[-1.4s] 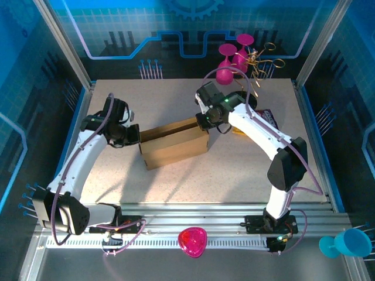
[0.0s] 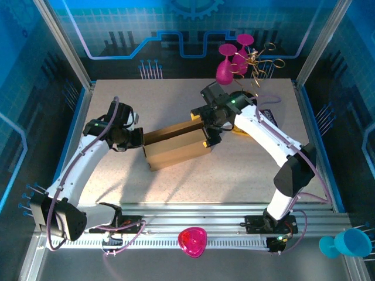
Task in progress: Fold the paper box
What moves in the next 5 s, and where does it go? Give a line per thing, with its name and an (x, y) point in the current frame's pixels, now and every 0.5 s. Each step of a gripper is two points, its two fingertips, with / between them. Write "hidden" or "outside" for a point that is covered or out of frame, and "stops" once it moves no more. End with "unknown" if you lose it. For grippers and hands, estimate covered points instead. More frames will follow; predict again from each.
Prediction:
robot's left gripper: (141, 142)/(141, 142) (142, 142)/(142, 142) (142, 142)/(142, 142) (142, 142)/(142, 142) (144, 143)/(144, 143) (145, 145)/(146, 145) (146, 146)/(146, 146) (146, 147)/(146, 147) (147, 150)/(147, 150) stops
robot's right gripper: (195, 121)/(204, 142) (194, 121)/(203, 142) (197, 111)/(206, 133) (193, 118)/(203, 139) (194, 121)/(203, 141) (194, 124)/(200, 139) (194, 125)/(200, 139) (194, 125)/(200, 138) (193, 124)/(201, 140) (209, 111)/(217, 128) (206, 116)/(215, 133)

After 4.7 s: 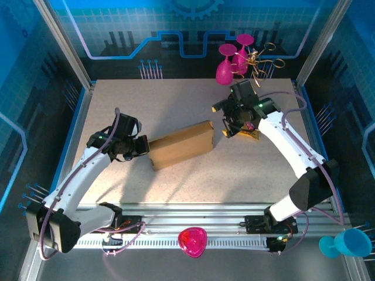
robot's left gripper: (147, 150)/(147, 150) (147, 150)/(147, 149) (139, 153)/(151, 148) (142, 153)/(148, 146) (151, 151)/(151, 150) (159, 157)/(160, 156) (156, 172)/(160, 169) (141, 163)/(155, 148) (101, 162)/(118, 146) (102, 151)/(121, 142) (113, 138)/(133, 133)
robot's right gripper: (215, 112)/(223, 130) (202, 121)/(209, 136) (203, 127)/(207, 136) (204, 129)/(207, 136) (208, 131)/(211, 137) (216, 141)/(219, 145) (220, 156)/(226, 163) (240, 136)/(255, 148) (265, 151)/(287, 157) (248, 139)/(268, 139) (245, 129)/(265, 128)

